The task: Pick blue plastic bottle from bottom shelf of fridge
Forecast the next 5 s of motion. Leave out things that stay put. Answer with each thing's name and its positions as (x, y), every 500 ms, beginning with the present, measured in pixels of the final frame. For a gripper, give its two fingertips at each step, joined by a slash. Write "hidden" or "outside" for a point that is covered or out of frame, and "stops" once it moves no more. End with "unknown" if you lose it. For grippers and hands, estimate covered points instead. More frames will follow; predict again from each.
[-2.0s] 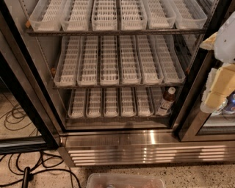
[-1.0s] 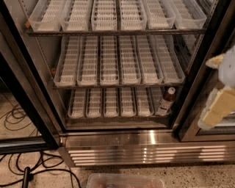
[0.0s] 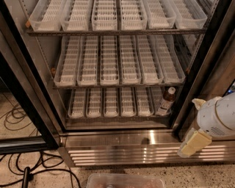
robot gripper: (180, 155)/(192, 101) (176, 157)/(192, 106) (165, 158)/(189, 117) (156, 151)/(187, 120) (153, 145)/(187, 119) (152, 139)/(187, 116) (151, 133)/(188, 113) (148, 131)/(185, 114) (145, 129)/(183, 115) (143, 127)/(180, 116) (141, 124)/(177, 116)

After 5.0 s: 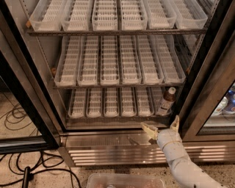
robot gripper: (141, 124)/(177, 116) (141, 124)/(179, 116) (144, 121)/(175, 114) (147, 118)/(172, 112) (149, 115)/(169, 110) (150, 112)/(167, 109) (149, 109)/(167, 106) (152, 107)/(172, 105) (156, 106)/(177, 104) (157, 106)/(177, 104) (155, 104)/(177, 102)

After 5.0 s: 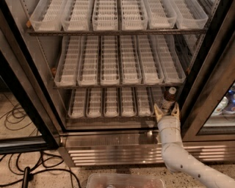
plastic bottle with white cap: (167, 102) (165, 101) (165, 100) (165, 98) (165, 98) (164, 98) (164, 97) (165, 100) (165, 104) stops
robot gripper: (155, 104)/(177, 102) (153, 102)/(175, 101) (154, 101)/(174, 99) (154, 98)/(175, 97) (155, 98)/(174, 97) (155, 98)/(174, 97) (156, 97)/(174, 97) (156, 100)/(174, 100) (156, 102)/(175, 102) stops

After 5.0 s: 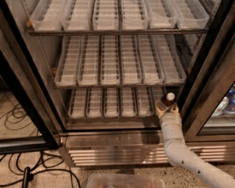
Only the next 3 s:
plastic bottle with white cap: (166, 105) (165, 103) (162, 103) (159, 102) (153, 96) (152, 99) (147, 108)
robot gripper: (156, 102)/(176, 104) (156, 102)/(175, 101) (153, 106)/(171, 101) (148, 108)/(166, 99) (142, 103)/(159, 93) (141, 107)/(158, 96) (137, 117)/(153, 104)

